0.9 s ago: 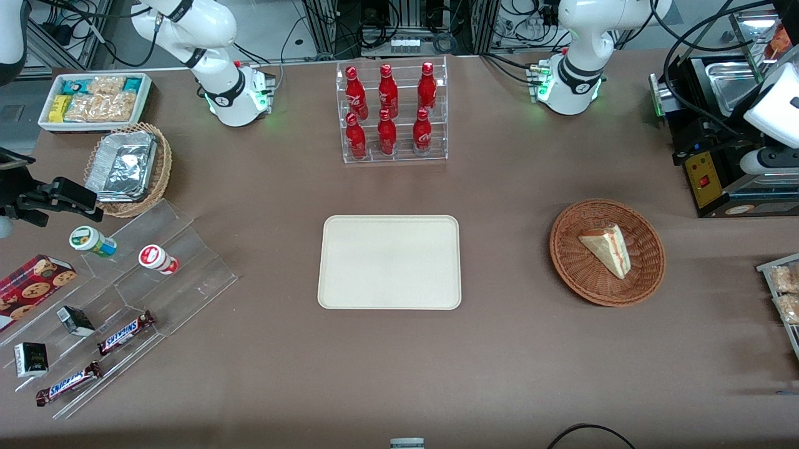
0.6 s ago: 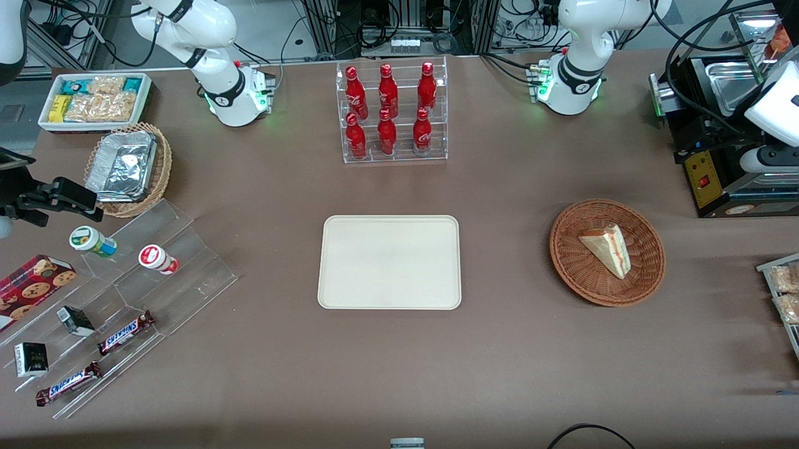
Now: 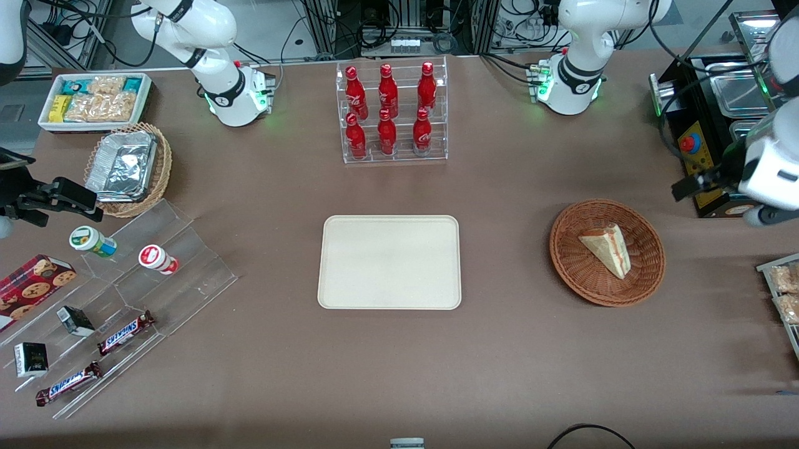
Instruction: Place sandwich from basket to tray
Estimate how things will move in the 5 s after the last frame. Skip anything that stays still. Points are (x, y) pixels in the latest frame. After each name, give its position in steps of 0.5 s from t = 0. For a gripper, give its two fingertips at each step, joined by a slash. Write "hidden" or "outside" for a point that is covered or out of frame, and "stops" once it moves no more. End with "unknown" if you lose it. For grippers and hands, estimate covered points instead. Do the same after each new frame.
triangular sandwich: (608, 248) (608, 248) (608, 248) (608, 248) (608, 248) (608, 248) (610, 248) (549, 240) (486, 231) (431, 235) (416, 254)
gripper: (678, 195)/(726, 180) (651, 236)/(682, 210) (626, 242)/(651, 218) (615, 243)/(636, 219) (608, 249)/(627, 225) (599, 250)/(615, 229) (604, 240)/(611, 232) (583, 216)/(589, 212) (485, 189)/(493, 187) (428, 215)/(435, 215) (414, 238)/(420, 237)

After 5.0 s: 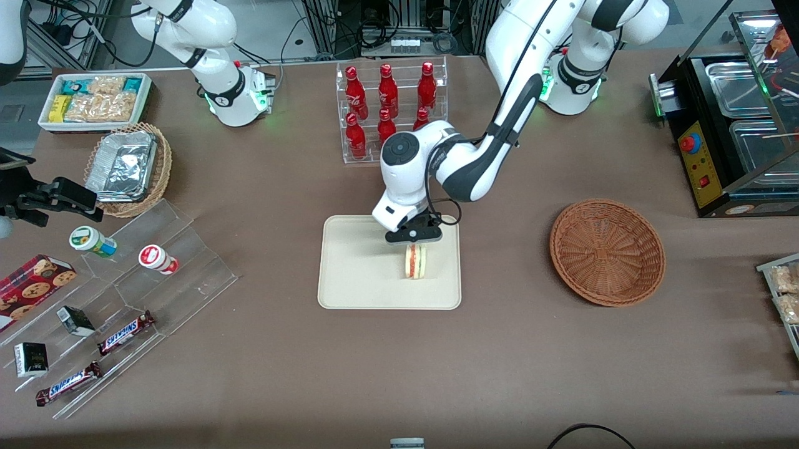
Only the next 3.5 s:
gripper: (414, 238)/(420, 237) (418, 241)/(424, 240) (420, 243)/(429, 242) (412, 246)/(443, 238) (462, 217)/(504, 202) (591, 180)/(640, 168) (651, 164)/(702, 158) (665, 160)/(717, 158)

